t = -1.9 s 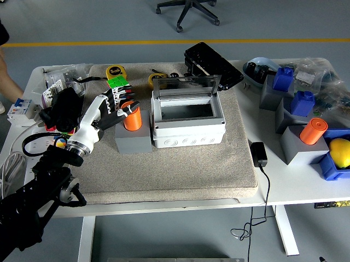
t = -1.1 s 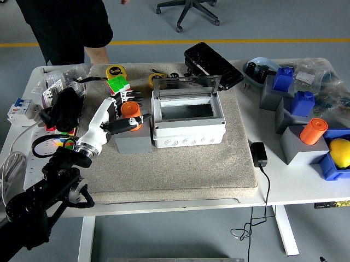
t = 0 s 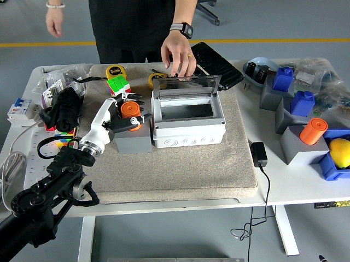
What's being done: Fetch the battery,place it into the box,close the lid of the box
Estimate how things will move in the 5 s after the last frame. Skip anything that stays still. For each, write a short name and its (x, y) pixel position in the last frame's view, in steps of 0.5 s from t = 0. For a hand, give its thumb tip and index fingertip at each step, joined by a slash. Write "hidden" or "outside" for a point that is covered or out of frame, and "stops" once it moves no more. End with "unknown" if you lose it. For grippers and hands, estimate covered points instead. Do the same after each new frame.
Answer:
orange cylindrical battery: (132, 116) (132, 116) (134, 117) (136, 116) (144, 109) (166, 104) (191, 106) (182, 102) (181, 104) (176, 112) (175, 115)
left robot hand: (151, 116)/(142, 97) (153, 112)/(145, 98) (151, 112)/(146, 104) (151, 110)/(148, 107) (161, 103)/(158, 102) (188, 104)/(184, 99) (218, 110)/(212, 98) (207, 108)/(200, 103) (208, 115)/(205, 102) (216, 112)/(206, 102) (224, 107)/(210, 99)
right robot hand: (320, 256)/(320, 261) (319, 254)/(319, 261) (319, 253)/(320, 261) (320, 253)/(320, 261) (321, 252)/(321, 261) (322, 251)/(322, 261) (323, 252)/(323, 261) (322, 250)/(322, 261) (321, 248)/(322, 261) stops
human hand with bead bracelet on the left: (60, 34)/(58, 37) (77, 27)/(75, 31) (70, 32)/(69, 35) (68, 35)/(67, 39) (71, 36)/(69, 40) (73, 35)/(71, 40) (72, 35)/(71, 40) (69, 39)/(68, 43) stops
human hand with watch on the right: (167, 67)/(173, 76) (175, 78)/(184, 91) (174, 79)/(184, 91) stops

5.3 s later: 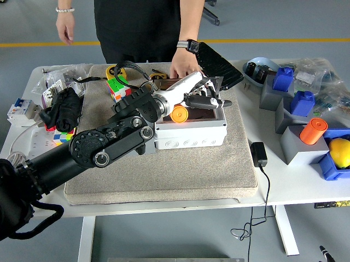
orange cylindrical battery: (178, 112) (179, 112) (179, 112) (181, 112) (194, 111) (193, 111) (186, 111) stops
left robot hand: (230, 103)/(215, 96) (221, 97)/(207, 93) (181, 101)/(172, 92) (185, 117)/(175, 106) (213, 121)/(204, 110) (239, 110)/(229, 100) (231, 101)/(222, 92) (214, 103)/(204, 95) (202, 109)/(192, 100) (202, 115)/(195, 104) (210, 116)/(202, 105)
human hand with bead bracelet on the left: (72, 40)/(70, 45) (72, 40)/(71, 45) (73, 40)/(71, 45) (73, 41)/(72, 45) (74, 41)/(72, 46) (74, 41)/(72, 46) (73, 42)/(72, 47) (74, 42)/(72, 47) (74, 42)/(73, 47) (74, 42)/(72, 47) (82, 45)/(81, 50)

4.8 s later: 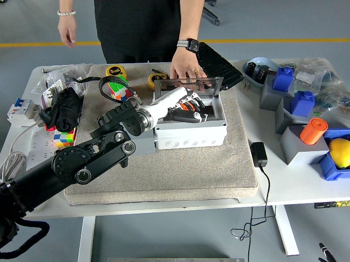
orange cylindrical battery: (186, 111) (186, 111) (186, 111) (192, 111) (199, 116) stops
tinted transparent box lid: (188, 88) (188, 88) (188, 88) (188, 88) (188, 88) (188, 88) (188, 88) (189, 92) (189, 107) stops
left robot hand: (207, 118)/(203, 106) (207, 115)/(196, 104) (193, 116)/(183, 103) (211, 120)/(200, 106) (234, 121)/(223, 108) (228, 69)/(220, 57) (220, 82)/(209, 63) (216, 100)/(207, 81) (218, 123)/(208, 99) (216, 110)/(206, 90) (186, 67)/(179, 56)
human hand with bead bracelet on the left: (73, 42)/(72, 47) (98, 48)/(98, 54) (126, 51)/(128, 61) (110, 59)/(112, 68) (103, 57)/(104, 65) (111, 58)/(111, 65) (117, 53)/(117, 62) (118, 53)/(112, 61) (117, 55)/(116, 64) (108, 44)/(107, 52) (96, 25)/(94, 28)
human hand with watch on the right: (173, 81)/(184, 92) (175, 81)/(184, 92) (176, 81)/(184, 92) (175, 81)/(184, 92) (175, 81)/(184, 92) (175, 81)/(184, 92) (175, 81)/(184, 92) (175, 80)/(184, 91) (177, 81)/(183, 91) (177, 82)/(183, 91) (148, 74)/(155, 84)

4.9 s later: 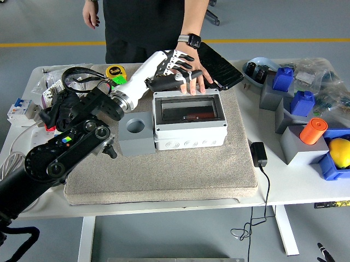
left robot hand: (201, 72)/(193, 60) (126, 44)/(122, 40) (80, 34)/(77, 33) (55, 27)/(51, 27) (47, 24)/(44, 24) (44, 24)/(42, 24) (46, 22)/(43, 22) (50, 23)/(46, 23) (47, 21)/(44, 22) (48, 24)/(44, 25) (50, 26)/(46, 28)
human hand with watch on the right: (177, 82)/(184, 93) (33, 42)/(39, 50) outside outside outside outside outside outside outside outside outside

